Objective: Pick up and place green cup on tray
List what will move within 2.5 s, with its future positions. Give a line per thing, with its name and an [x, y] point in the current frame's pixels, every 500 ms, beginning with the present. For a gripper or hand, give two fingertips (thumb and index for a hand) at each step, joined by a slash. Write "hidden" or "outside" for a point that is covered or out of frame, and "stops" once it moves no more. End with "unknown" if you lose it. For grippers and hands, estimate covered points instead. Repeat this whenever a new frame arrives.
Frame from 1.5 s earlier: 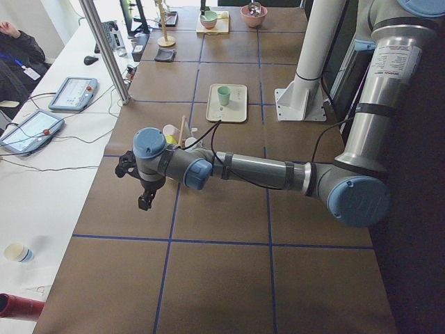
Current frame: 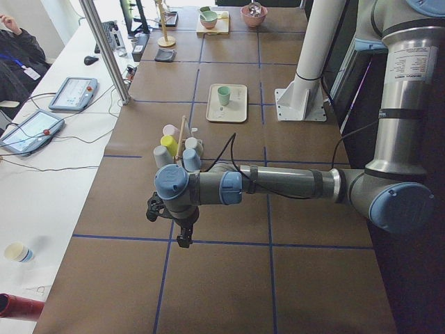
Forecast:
human hand: [4, 24]/[2, 19] [8, 18]/[6, 14] [12, 13]/[10, 8] stops
robot's left gripper: [190, 242]/[196, 217] [190, 242]/[196, 217] [190, 242]/[196, 217] [191, 244]/[197, 219] [197, 250]/[203, 225] [198, 251]/[204, 226]

